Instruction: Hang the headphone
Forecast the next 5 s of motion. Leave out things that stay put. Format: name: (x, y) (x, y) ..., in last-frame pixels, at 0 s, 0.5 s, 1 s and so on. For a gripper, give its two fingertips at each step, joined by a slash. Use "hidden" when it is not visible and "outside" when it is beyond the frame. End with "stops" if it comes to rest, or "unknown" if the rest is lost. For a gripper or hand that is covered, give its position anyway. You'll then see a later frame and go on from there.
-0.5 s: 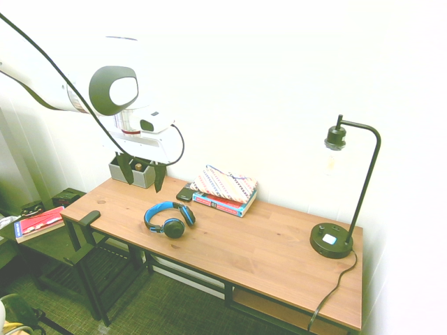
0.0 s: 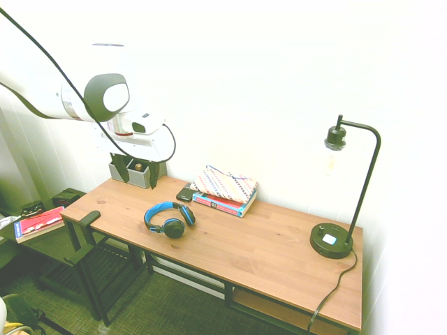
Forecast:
blue and black headphones: (170, 219) (170, 219) (170, 219) (170, 219) (169, 219) (166, 217) (145, 210) (102, 213) (65, 242) (56, 261) (64, 259)
gripper: (154, 187)/(130, 181) (145, 200)/(123, 195) (148, 211)/(127, 206) (151, 211)/(139, 209) (151, 215)/(146, 214) (146, 213)/(146, 213) (126, 191)/(126, 191) (75, 198)/(75, 198) (34, 228)/(34, 228) (35, 244)/(35, 244) (41, 246)/(41, 246)

